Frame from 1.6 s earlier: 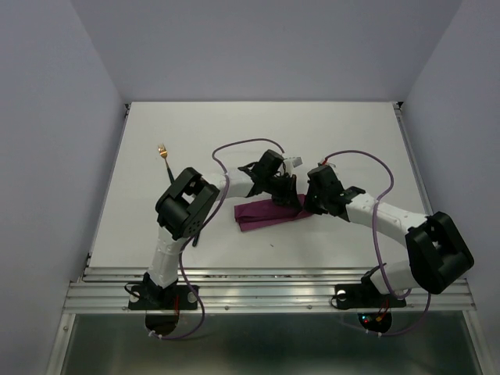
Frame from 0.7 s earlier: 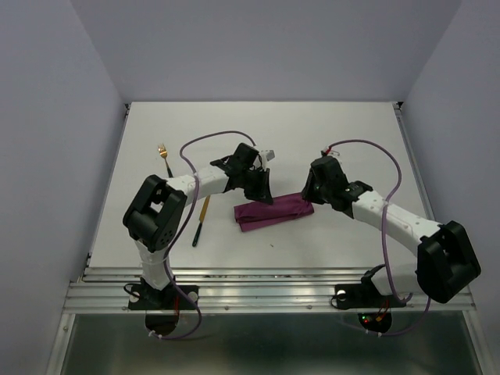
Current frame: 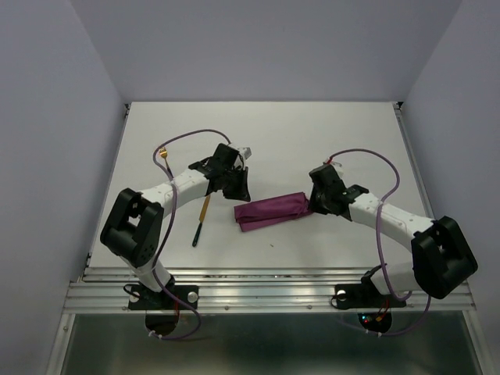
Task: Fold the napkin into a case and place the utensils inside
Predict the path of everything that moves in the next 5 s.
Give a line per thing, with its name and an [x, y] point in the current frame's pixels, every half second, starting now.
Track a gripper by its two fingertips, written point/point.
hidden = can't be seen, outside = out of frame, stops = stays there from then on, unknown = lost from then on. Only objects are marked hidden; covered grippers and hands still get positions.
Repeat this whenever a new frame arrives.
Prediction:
robot's left gripper: [250, 199]/[250, 199] [241, 205]/[241, 205] [249, 214]/[249, 214] [254, 199]/[254, 199] [240, 210]/[240, 210] [257, 221]/[257, 221] [273, 209]/[275, 210] [282, 219]/[289, 224] [281, 218]/[289, 224] [284, 220]/[288, 223] [281, 218]/[285, 220]
robot's right gripper: [309, 205]/[312, 206] [312, 217]/[314, 218] [304, 198]/[306, 199] [304, 208]/[308, 209] [298, 216]/[300, 218] [294, 218]/[298, 220] [294, 223]/[298, 225] stops

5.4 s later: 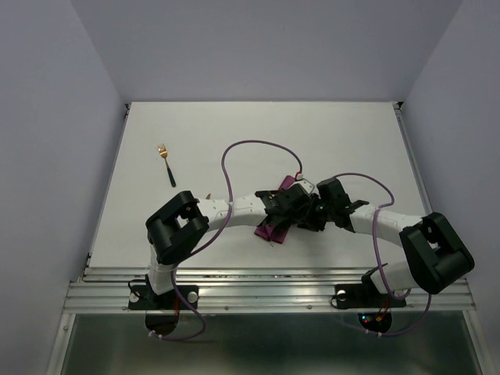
purple cloth napkin: [282, 209] [282, 209] [282, 209] [283, 207] [283, 207] [284, 206] [285, 206] [286, 207] [289, 205] [292, 203] [293, 201]
robot's left gripper: [277, 215]/[286, 221] [279, 218]/[285, 223] [281, 221]/[281, 221] [283, 221]/[283, 221] [289, 222]/[289, 222] [291, 218]/[291, 218] [291, 218]/[291, 218] [290, 219]/[294, 221] [293, 219]/[293, 219] [297, 213]/[297, 213] [297, 213]/[297, 213]
robot's right gripper: [292, 222]/[296, 225] [291, 222]/[296, 225] [288, 221]/[294, 225] [289, 221]/[289, 221] [289, 221]/[289, 221] [288, 220]/[288, 220] [290, 220]/[290, 220] [299, 211]/[304, 214] [312, 208]/[318, 212] [300, 214]/[305, 217] [300, 219]/[301, 220]

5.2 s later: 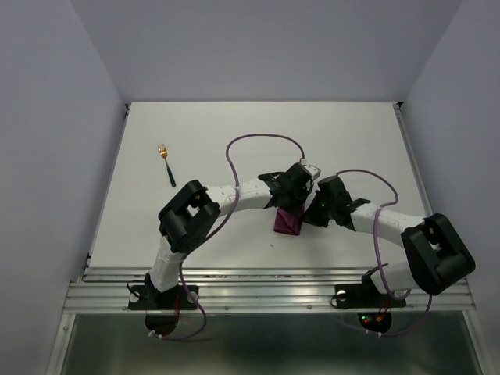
robot's left gripper: [298, 212]/[298, 212] [299, 211]/[299, 211] [299, 211]/[300, 212] [298, 211]/[302, 213] [297, 208]/[303, 211] [295, 204]/[305, 209] [297, 201]/[312, 210] [293, 210]/[305, 218] [297, 210]/[307, 217] [297, 213]/[302, 217] [300, 213]/[300, 213]
robot's right gripper: [299, 219]/[299, 219] [298, 220]/[298, 220] [297, 220]/[297, 220] [298, 220]/[300, 220] [306, 216]/[312, 220] [333, 208]/[341, 213] [343, 201]/[352, 208] stops

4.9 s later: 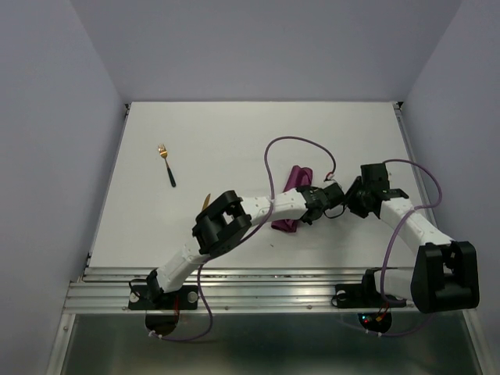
purple cloth napkin: [292, 198] [297, 198] [314, 208] [318, 212] [310, 207] [304, 202] [299, 199] [294, 194] stops
robot's left gripper: [299, 213]/[299, 213] [304, 209]/[304, 209] [316, 213]/[316, 213] [319, 218]/[319, 218] [307, 205]/[307, 205] [298, 202]/[298, 202] [291, 197]/[291, 197] [278, 193]/[284, 193] [263, 182]/[269, 182] [277, 196]/[277, 196] [272, 204]/[272, 204]
robot's right gripper: [342, 203]/[351, 209] [344, 194]/[352, 200] [347, 184]/[355, 192] [352, 180]/[361, 189] [356, 181]/[365, 190] [356, 182]/[366, 191] [356, 183]/[365, 192] [356, 183]/[365, 192] [350, 178]/[357, 183] [316, 172]/[318, 173] [309, 170]/[311, 171]

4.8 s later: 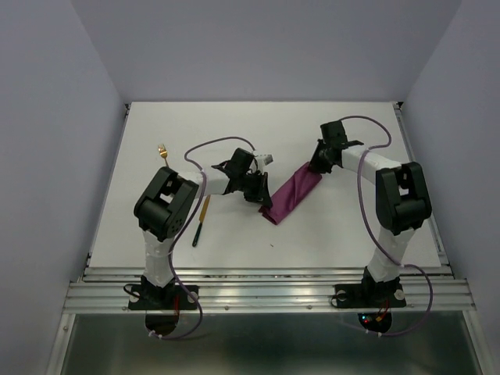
gold knife with dark handle: [202, 220] [202, 220] [202, 220] [202, 220] [202, 220] [207, 222] [226, 209] [236, 203] [238, 204] [242, 202] [257, 196]
robot's left gripper: [272, 205]/[272, 205] [270, 203]/[270, 203] [267, 198]/[267, 198] [221, 180]/[229, 179] [188, 207]/[206, 201] [197, 233]/[216, 224] [233, 207]/[251, 201] [226, 186]/[245, 183] [241, 197]/[250, 197] [246, 196]/[246, 196] [258, 186]/[258, 186]
robot's right gripper: [310, 168]/[312, 169] [310, 166]/[313, 168] [312, 174]/[315, 175] [305, 167]/[311, 170] [302, 162]/[316, 170] [300, 163]/[320, 174] [304, 165]/[324, 176] [305, 165]/[326, 177] [305, 166]/[325, 177] [306, 171]/[325, 182] [317, 170]/[325, 174]

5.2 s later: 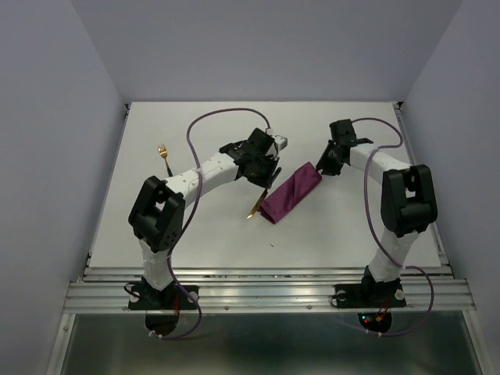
purple cloth napkin: [290, 193] [290, 193] [287, 195] [287, 196] [285, 198] [282, 196] [279, 195] [276, 193] stops
gold knife with dark handle: [264, 194] [274, 207] [270, 212] [273, 213] [276, 207] [275, 202] [274, 196] [273, 192] stops
robot's left gripper: [270, 186]/[270, 186] [280, 202]/[280, 202] [276, 207]/[276, 207] [279, 207]/[279, 207] [282, 201]/[282, 201] [280, 194]/[280, 194] [279, 191]/[279, 191] [278, 185]/[278, 185] [275, 181]/[279, 184] [269, 185]/[274, 188] [253, 177]/[253, 177]
robot's right gripper: [319, 169]/[323, 172] [317, 168]/[320, 171] [311, 171]/[314, 173] [309, 171]/[312, 173] [307, 171]/[310, 173] [307, 171]/[310, 173] [304, 172]/[307, 173] [302, 172]/[305, 174] [301, 173]/[304, 174] [304, 175]/[308, 177] [318, 188]/[323, 190]

